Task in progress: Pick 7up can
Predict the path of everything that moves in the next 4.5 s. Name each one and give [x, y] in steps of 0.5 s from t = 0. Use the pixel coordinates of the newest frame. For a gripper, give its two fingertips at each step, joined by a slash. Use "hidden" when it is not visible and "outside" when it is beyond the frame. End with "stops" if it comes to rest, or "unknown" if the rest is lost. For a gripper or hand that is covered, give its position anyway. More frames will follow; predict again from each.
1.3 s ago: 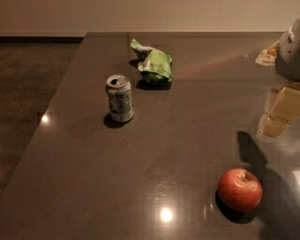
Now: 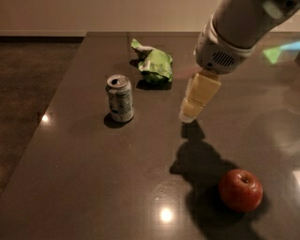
7up soda can: [120, 98] [120, 98] [120, 98] [120, 98] [120, 98] [120, 98] [119, 92] [119, 82] [116, 70] [114, 62]
robot gripper: [185, 120]/[196, 53] [157, 113]/[172, 50] [135, 110]/[153, 51] [119, 112]/[138, 54] [109, 115]/[131, 59] [109, 108]/[121, 80] [109, 99]/[118, 80] [110, 88]/[118, 70] [107, 77]/[116, 59] [104, 69]/[114, 51]

